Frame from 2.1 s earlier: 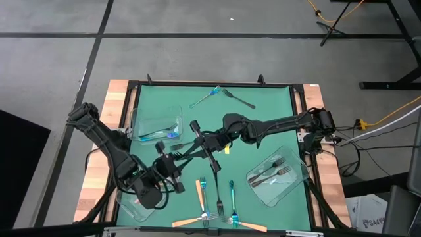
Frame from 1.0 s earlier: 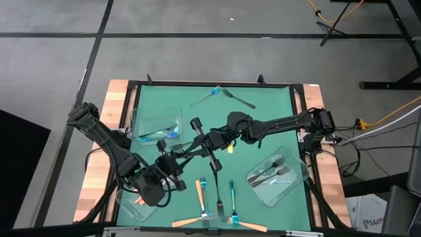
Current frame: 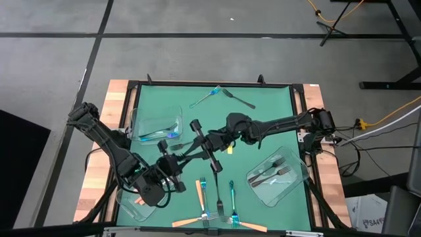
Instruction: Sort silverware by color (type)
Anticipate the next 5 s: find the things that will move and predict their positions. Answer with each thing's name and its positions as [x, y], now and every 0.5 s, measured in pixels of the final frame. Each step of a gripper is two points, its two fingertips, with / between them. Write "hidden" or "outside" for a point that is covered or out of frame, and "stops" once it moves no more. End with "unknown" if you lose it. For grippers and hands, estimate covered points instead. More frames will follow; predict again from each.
black metal fork: [174, 167] [186, 168] [201, 159] [229, 155] [243, 151] [248, 150] [258, 160] [264, 169] [261, 170] [262, 168] [264, 167]
robot's left gripper: [194, 157]/[194, 157] [197, 162]/[197, 162] [206, 162]/[206, 162] [236, 167]/[236, 167] [249, 169]/[249, 169] [253, 164]/[253, 164] [267, 175]/[267, 175] [267, 181]/[267, 181] [263, 180]/[263, 181] stops
robot's right gripper: [182, 157]/[181, 155] [193, 156]/[189, 148] [221, 130]/[220, 123] [242, 114]/[242, 107] [249, 102]/[250, 96] [249, 102]/[250, 96] [253, 102]/[254, 96] stops

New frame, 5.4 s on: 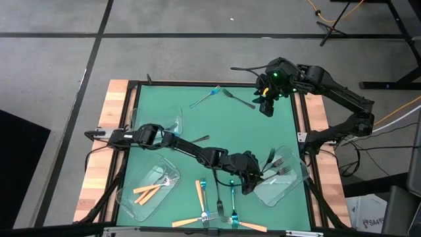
black metal fork: [264, 165] [266, 176] [267, 182] stops
robot's left gripper: [263, 177]/[263, 181] [263, 176]/[264, 180] [264, 167]/[264, 171] [252, 152]/[253, 156] [224, 149]/[224, 154] [204, 147]/[205, 151] [201, 140]/[202, 144] [199, 135]/[200, 139] [198, 136]/[198, 139] [199, 138]/[200, 142] [197, 139]/[197, 142]

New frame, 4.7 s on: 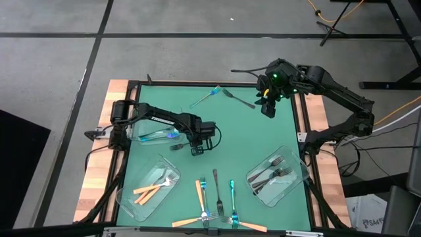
black metal fork: [189, 143] [189, 142] [192, 142] [197, 142] [205, 142] [223, 138] [237, 132] [246, 120] [251, 111] [252, 106] [253, 105]
robot's left gripper: [197, 139]/[197, 143] [197, 140]/[197, 142] [198, 141]/[198, 141] [202, 142]/[203, 143] [213, 139]/[213, 140] [229, 136]/[229, 136] [244, 126]/[244, 126] [251, 115]/[251, 115] [251, 108]/[251, 108] [253, 97]/[253, 98] [254, 96]/[254, 96]
robot's right gripper: [255, 103]/[257, 97] [255, 103]/[257, 97] [255, 103]/[257, 97] [255, 103]/[257, 97] [256, 103]/[257, 97] [267, 97]/[270, 91] [268, 108]/[271, 102] [266, 111]/[270, 106] [262, 112]/[265, 106] [260, 109]/[263, 104] [256, 107]/[259, 101]

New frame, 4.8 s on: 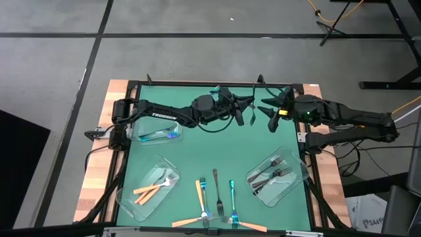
black metal fork: [253, 105] [254, 105] [254, 105] [254, 105] [254, 102] [254, 101] [259, 102] [264, 115] [269, 132] [273, 163] [272, 176]
robot's left gripper: [254, 97]/[254, 97] [254, 96]/[254, 96] [254, 97]/[254, 97] [254, 97]/[254, 97] [254, 96]/[254, 97] [254, 97]/[254, 98] [254, 99]/[256, 103] [251, 110]/[253, 114] [246, 116]/[248, 120] [246, 120]/[248, 124] [245, 125]/[247, 129]
robot's right gripper: [258, 107]/[261, 101] [249, 107]/[252, 102] [246, 109]/[250, 103] [248, 107]/[248, 105] [248, 106]/[248, 105] [248, 106]/[248, 106] [253, 105]/[253, 105] [264, 111]/[264, 111] [263, 135]/[263, 135] [268, 165]/[268, 165] [277, 177]/[277, 177]

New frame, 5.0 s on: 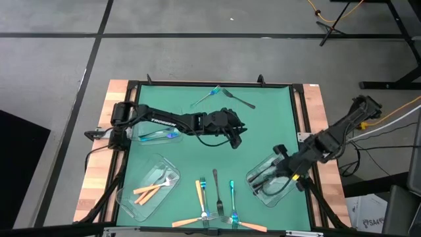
robot's left gripper: [245, 125]/[247, 129] [244, 126]/[246, 131] [244, 130]/[246, 134] [244, 133]/[246, 137] [244, 133]/[246, 137] [244, 133]/[246, 137] [244, 134]/[246, 138] [242, 157]/[241, 163] [223, 178]/[222, 183] [208, 189]/[206, 194] [201, 194]/[198, 199]
robot's right gripper: [277, 177]/[277, 177] [277, 172]/[277, 172] [276, 173]/[276, 173] [275, 173]/[275, 173] [275, 173]/[275, 173] [276, 175]/[274, 172] [276, 175]/[274, 172] [275, 177]/[273, 174] [265, 172]/[264, 169] [259, 172]/[257, 169] [259, 172]/[257, 169]

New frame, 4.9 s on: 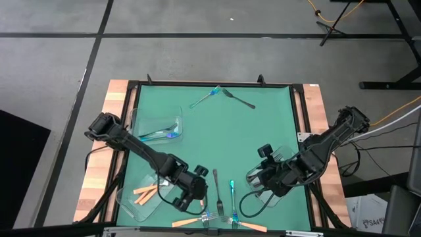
wooden-handled fork: [201, 200] [201, 200] [201, 200] [201, 200] [201, 200] [201, 200] [202, 200] [206, 200] [210, 199] [212, 197] [204, 194]
robot's left gripper: [202, 194]/[199, 199] [203, 193]/[199, 197] [209, 198]/[205, 202] [211, 199]/[207, 203] [203, 196]/[199, 199] [203, 196]/[199, 198] [202, 196]/[199, 197] [202, 196]/[200, 197] [207, 192]/[205, 194] [209, 192]/[208, 195] [197, 188]/[196, 191]

